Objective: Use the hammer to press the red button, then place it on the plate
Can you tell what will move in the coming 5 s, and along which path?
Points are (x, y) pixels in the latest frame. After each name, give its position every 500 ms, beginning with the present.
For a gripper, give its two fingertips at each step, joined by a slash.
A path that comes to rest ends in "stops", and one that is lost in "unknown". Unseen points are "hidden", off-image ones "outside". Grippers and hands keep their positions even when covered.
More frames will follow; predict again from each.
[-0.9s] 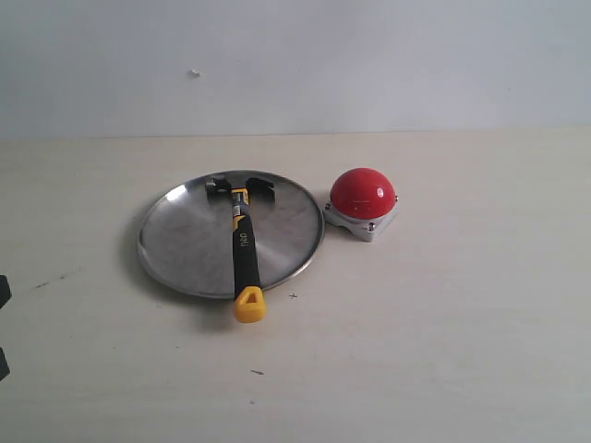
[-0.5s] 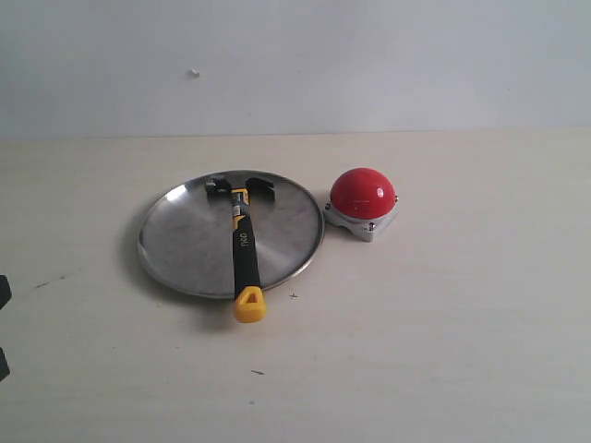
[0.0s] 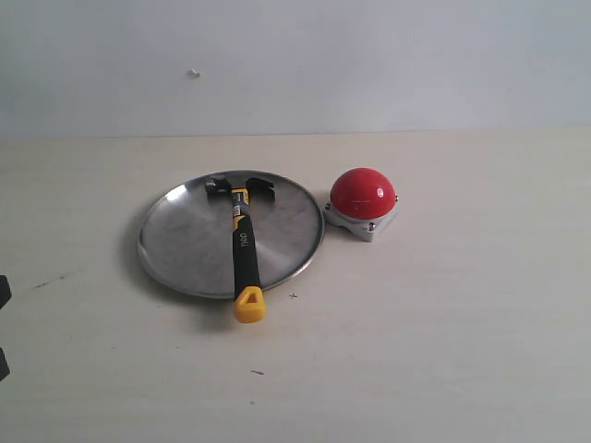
black gripper: (10, 294)/(9, 371) (10, 294)/(9, 371) (8, 296)/(8, 377) (5, 299)/(6, 385) outside outside outside outside outside outside outside

